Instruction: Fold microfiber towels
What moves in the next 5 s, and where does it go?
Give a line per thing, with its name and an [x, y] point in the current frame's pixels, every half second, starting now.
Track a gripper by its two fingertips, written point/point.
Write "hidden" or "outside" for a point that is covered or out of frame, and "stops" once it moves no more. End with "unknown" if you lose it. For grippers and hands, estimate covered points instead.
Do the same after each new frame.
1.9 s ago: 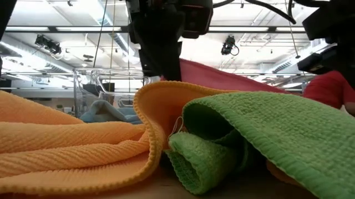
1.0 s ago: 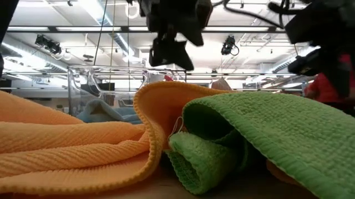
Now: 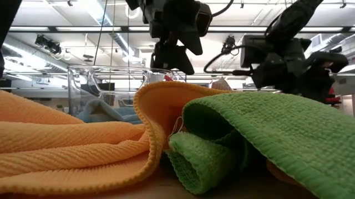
pink microfiber towel: [216, 108] [216, 108] [218, 108] [228, 108] [287, 108] [296, 107] [294, 109] hidden hidden hidden hidden
robot's left gripper: [192, 72]/[199, 53] [192, 72]/[199, 53] [192, 72]/[199, 54] [192, 70]/[199, 51] [207, 57]/[214, 37] [216, 52]/[223, 32] [215, 67]/[224, 50] [209, 70]/[219, 53] [209, 68]/[218, 51] [204, 74]/[214, 56] [213, 74]/[208, 71]
robot's right gripper: [315, 120]/[298, 130] [311, 122]/[297, 134] [319, 126]/[303, 137] [317, 125]/[316, 126] [338, 92]/[338, 92] [344, 88]/[344, 88] [323, 97]/[323, 97] [302, 109]/[302, 110] [306, 119]/[300, 122] [299, 109]/[292, 112] [264, 74]/[261, 79]

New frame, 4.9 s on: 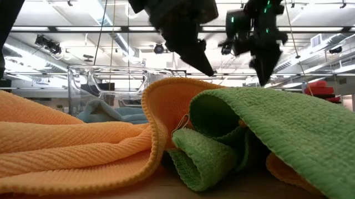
robot's left gripper: [212, 75]/[209, 69] [214, 69]/[211, 69] [184, 57]/[181, 54] [151, 57]/[149, 56] [145, 37]/[143, 35] [121, 31]/[120, 30] [130, 16]/[130, 15] [118, 53]/[116, 51] [156, 44]/[145, 40] [193, 59]/[179, 56] [219, 92]/[204, 103]
robot's right gripper: [267, 81]/[263, 86] [245, 36]/[246, 43] [222, 34]/[232, 44] [207, 1]/[219, 19] outside outside outside outside outside outside outside

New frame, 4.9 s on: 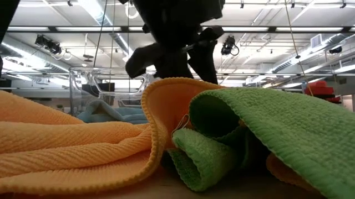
pink microfiber towel: hidden hidden hidden hidden [233, 105] [232, 102] [239, 96] [245, 91] [253, 88] [259, 89] [262, 99]
clear plastic bin: [123, 99] [118, 100] [115, 101] stops
robot's left gripper: [217, 89]/[203, 99] [224, 102]/[209, 114] [223, 106]/[208, 118] [223, 108]/[210, 119] [205, 107]/[204, 108] [198, 88]/[197, 88] [207, 64]/[206, 63] [220, 59]/[220, 59] [232, 50]/[232, 50] [246, 69]/[247, 69] [245, 79]/[246, 79]
robot's right gripper: outside outside outside outside outside outside/[307, 8] [266, 33]/[277, 53] [248, 37]/[259, 56] [252, 36]/[263, 52] [271, 5]/[283, 19] outside/[277, 8]

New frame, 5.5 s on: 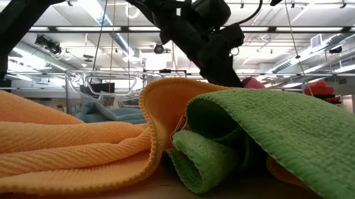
pink microfiber towel: [258, 105] [256, 108] [256, 108] [256, 108] [256, 108] [256, 108] hidden hidden hidden hidden [272, 104]
robot's left gripper: [246, 95]/[247, 95] [242, 104]/[243, 103] [235, 103]/[241, 100] [229, 83]/[234, 78] [213, 83]/[218, 70] [228, 98]/[226, 102] [244, 93]/[241, 102] [257, 94]/[254, 104] [256, 101]/[253, 110] [258, 99]/[257, 100] [269, 89]/[269, 91]
robot's right gripper: outside/[273, 7] outside outside outside outside outside outside stops

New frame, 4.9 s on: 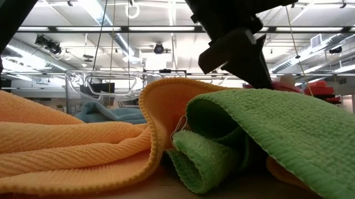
pink microfiber towel: [273, 103] [269, 106] [264, 109] [263, 109] [267, 97] [279, 97] [297, 99] [307, 103] hidden hidden hidden
robot's left gripper: [271, 88]/[271, 90] [253, 97]/[252, 102] [244, 99]/[240, 108] [242, 102]/[240, 105] [246, 81]/[246, 82] [270, 67]/[270, 68] [296, 77]/[296, 79] [299, 94]/[300, 95] [290, 77]/[295, 80] [246, 71]/[249, 70] [264, 83]/[272, 73]
robot's right gripper: outside outside outside outside outside outside outside outside outside outside/[313, 9] [318, 5]/[320, 26]

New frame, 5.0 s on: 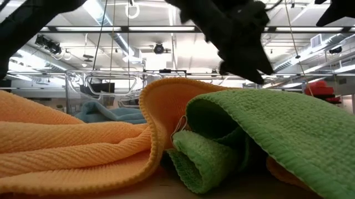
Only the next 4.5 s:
robot's left gripper: [264, 83]/[272, 73] [267, 91]/[276, 84] [262, 104]/[271, 99] [259, 103]/[260, 103] [257, 88]/[257, 88] [240, 96]/[244, 94] [247, 75]/[259, 64] [256, 103]/[268, 98] [262, 109]/[278, 103] [259, 120]/[269, 118]
robot's right gripper: [318, 5]/[320, 26] [313, 4]/[317, 25] [312, 3]/[316, 25] [311, 3]/[315, 25] [311, 2]/[315, 24] [320, 5]/[321, 27] [321, 38]/[322, 59] [310, 32]/[313, 53] [307, 29]/[311, 51] [306, 28]/[309, 50]

